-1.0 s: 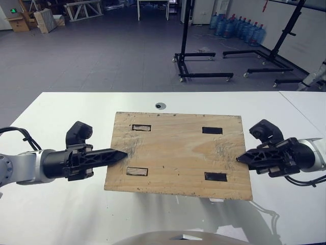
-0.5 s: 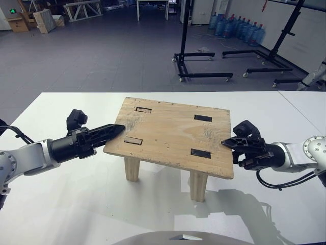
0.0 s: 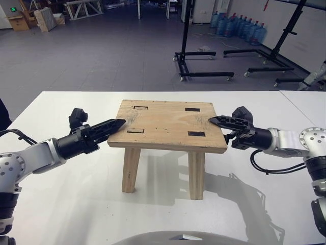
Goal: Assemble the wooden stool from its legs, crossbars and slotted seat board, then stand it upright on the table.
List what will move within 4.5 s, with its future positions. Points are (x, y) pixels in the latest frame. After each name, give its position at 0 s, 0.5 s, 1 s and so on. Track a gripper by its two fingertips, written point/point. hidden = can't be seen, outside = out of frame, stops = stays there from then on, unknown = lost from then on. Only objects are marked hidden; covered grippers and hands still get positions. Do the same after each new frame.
wooden stool: (166, 139) (167, 137) (167, 137) (167, 133) (165, 128) (165, 125) (165, 125) (172, 113) (170, 102) (169, 97)
left gripper: (126, 121)/(121, 129) (119, 115)/(109, 115) (121, 102)/(96, 90) (130, 121)/(108, 106) (135, 125)/(114, 109) (138, 122)/(115, 106) (140, 120)/(117, 104) (143, 113)/(120, 100) (143, 102)/(120, 94) (141, 100)/(117, 95)
right gripper: (208, 120)/(214, 136) (222, 118)/(225, 119) (225, 107)/(242, 96) (209, 114)/(229, 101) (196, 115)/(219, 102) (196, 116)/(218, 103) (195, 121)/(216, 107) (201, 114)/(223, 103) (196, 103)/(216, 95) (202, 101)/(223, 96)

